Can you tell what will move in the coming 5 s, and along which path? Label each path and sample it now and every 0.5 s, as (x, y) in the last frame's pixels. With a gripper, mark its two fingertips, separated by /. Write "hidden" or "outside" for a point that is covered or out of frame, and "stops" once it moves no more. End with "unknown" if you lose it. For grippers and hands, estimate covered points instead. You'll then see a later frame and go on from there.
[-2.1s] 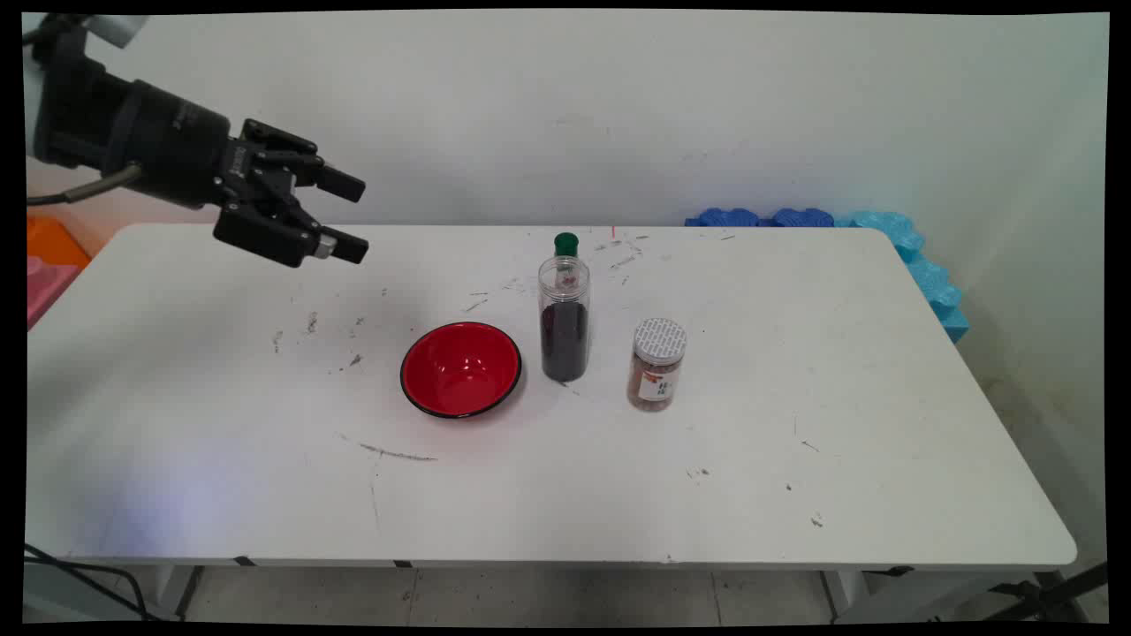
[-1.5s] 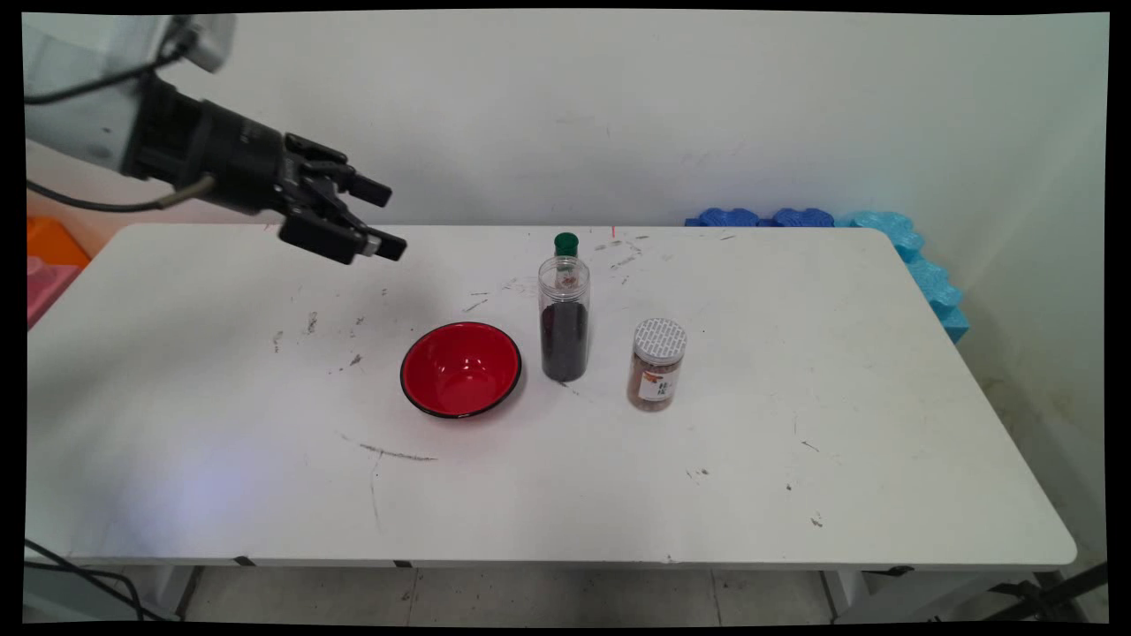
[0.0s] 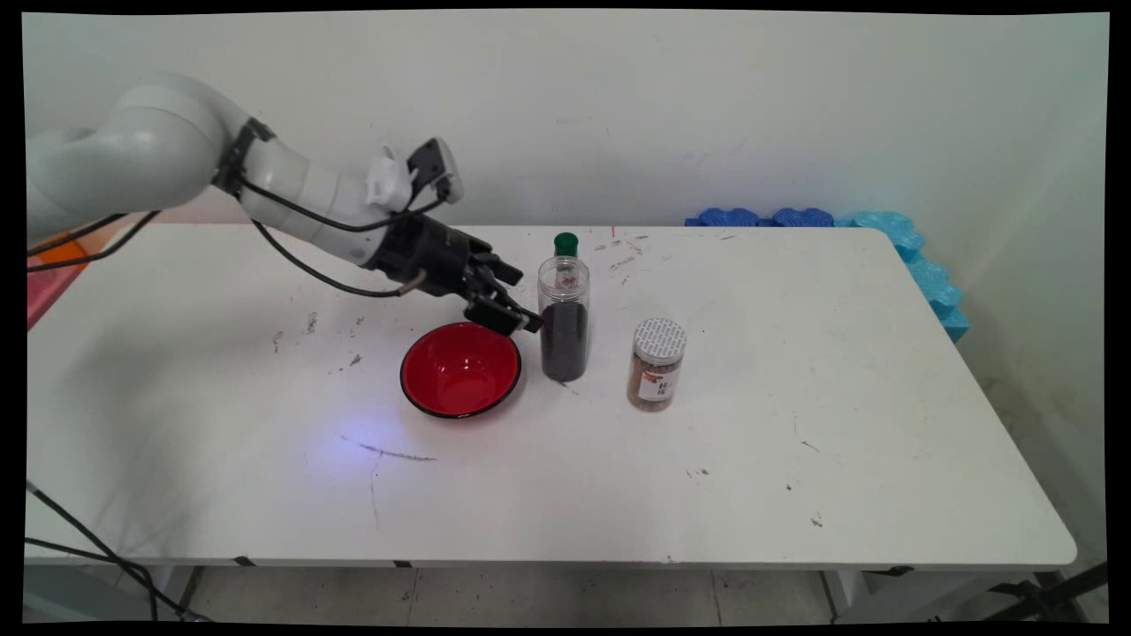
clear jar of black grains: (564, 320) (564, 320) (564, 320) (565, 321) (564, 317) (552, 285) (540, 254) (512, 229) (448, 258) (416, 308) (412, 356)
black two-finger gripper: (539, 325)/(521, 277) (559, 334)/(545, 288) (571, 337)/(555, 291) (572, 332)/(558, 294) (571, 323)/(558, 292) (558, 292)/(546, 258) (544, 262)/(533, 225) (517, 239)/(506, 197) (447, 271)/(442, 225) (413, 322)/(412, 273) (409, 372)/(408, 321)

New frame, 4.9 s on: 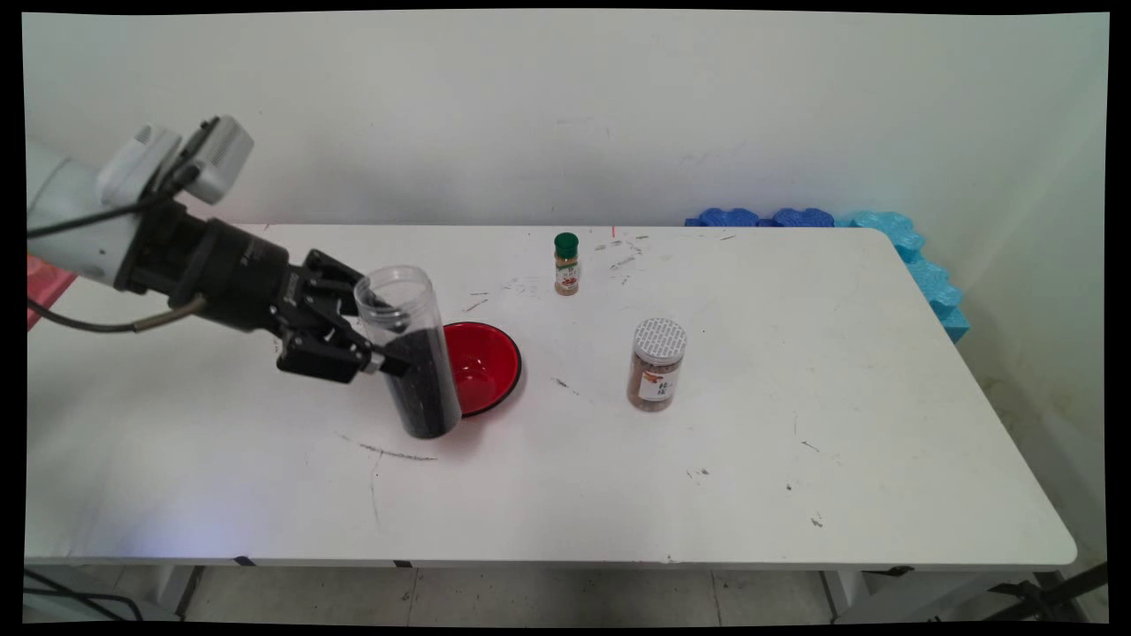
clear jar of black grains: (410, 352) (423, 381) (431, 392) (436, 396) (442, 384) (440, 367) (445, 358) (452, 355) (459, 352) (463, 352) (470, 352)
black two-finger gripper: (406, 367)/(406, 318) (421, 396)/(418, 342) (428, 408)/(424, 353) (436, 399)/(432, 361) (442, 378)/(436, 358) (442, 354)/(436, 355) (448, 338)/(435, 354) (455, 329)/(435, 355) (461, 319)/(436, 355) (465, 313)/(438, 355) (470, 309)/(443, 356)

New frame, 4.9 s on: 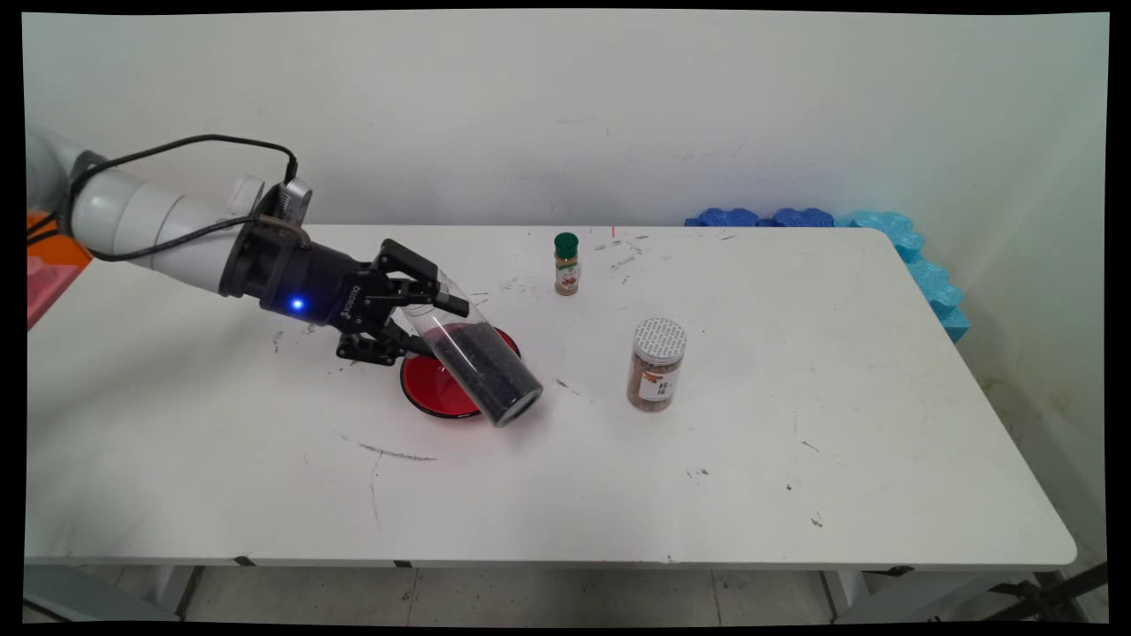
clear jar of black grains: (467, 352) (478, 352) (489, 353) (499, 351) (506, 343) (514, 334) (516, 331) (518, 328) (518, 325) (519, 317) (521, 310)
black two-finger gripper: (468, 309)/(440, 355) (476, 309)/(450, 359) (484, 309)/(460, 363) (491, 308)/(470, 364) (497, 303)/(478, 360) (503, 299)/(487, 355) (504, 298)/(492, 353) (504, 296)/(495, 350) (504, 293)/(495, 348) (504, 286)/(496, 341) (504, 280)/(498, 335)

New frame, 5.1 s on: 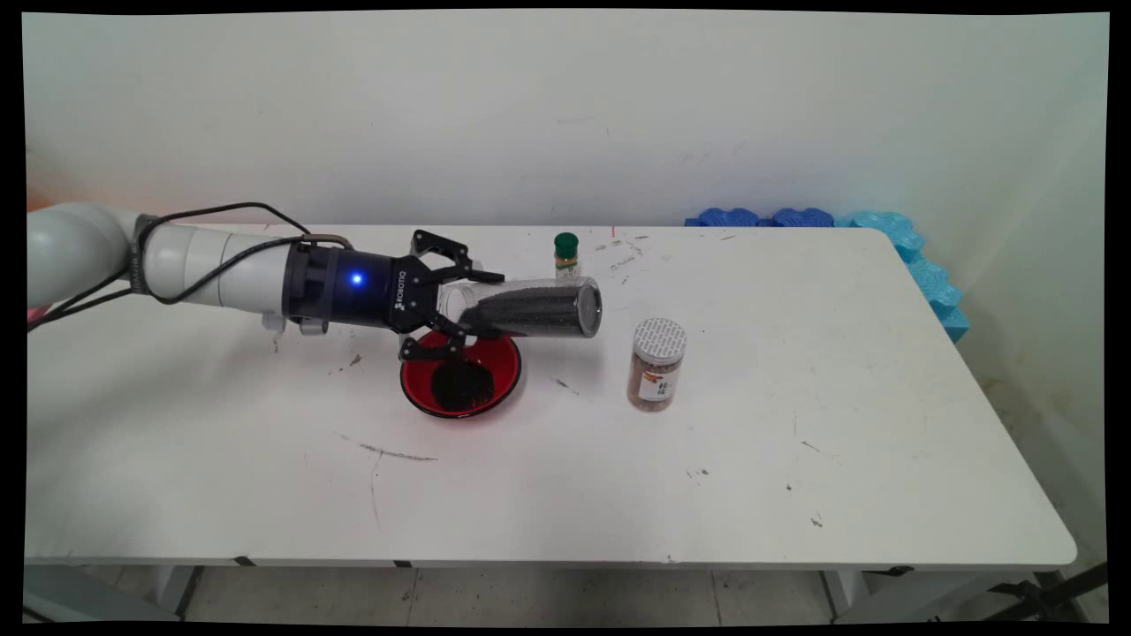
black two-finger gripper: (504, 279)/(498, 334) (504, 278)/(500, 333) (505, 276)/(501, 332) (505, 276)/(502, 331) (507, 274)/(504, 329) (507, 274)/(504, 329) (507, 272)/(502, 327) (505, 268)/(496, 325) (504, 265)/(491, 322) (498, 264)/(483, 319) (492, 263)/(474, 315)

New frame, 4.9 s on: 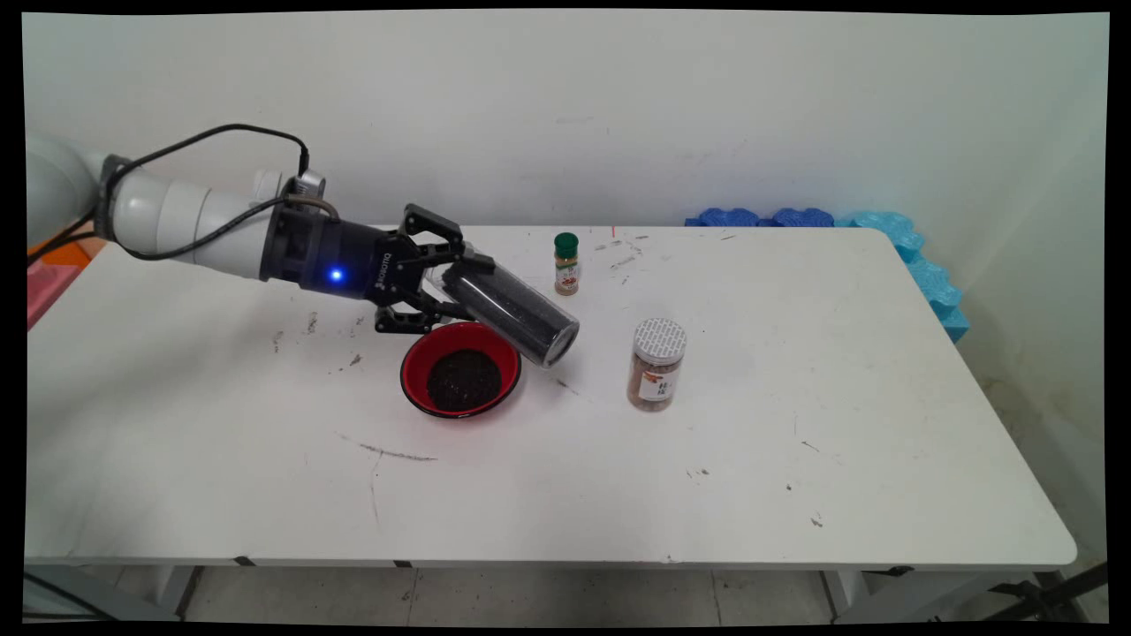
clear jar of black grains: (502, 304) (493, 298) (491, 287) (493, 273) (495, 264) (490, 255) (488, 253) (497, 241) (508, 227) (518, 215) (528, 239)
black two-finger gripper: (493, 263)/(475, 316) (488, 260)/(468, 305) (487, 252)/(467, 290) (490, 240)/(471, 271) (494, 243)/(479, 256) (496, 245)/(489, 240) (492, 255)/(483, 231) (501, 247)/(492, 218) (512, 236)/(502, 205) (524, 228)/(513, 194) (536, 248)/(524, 217)

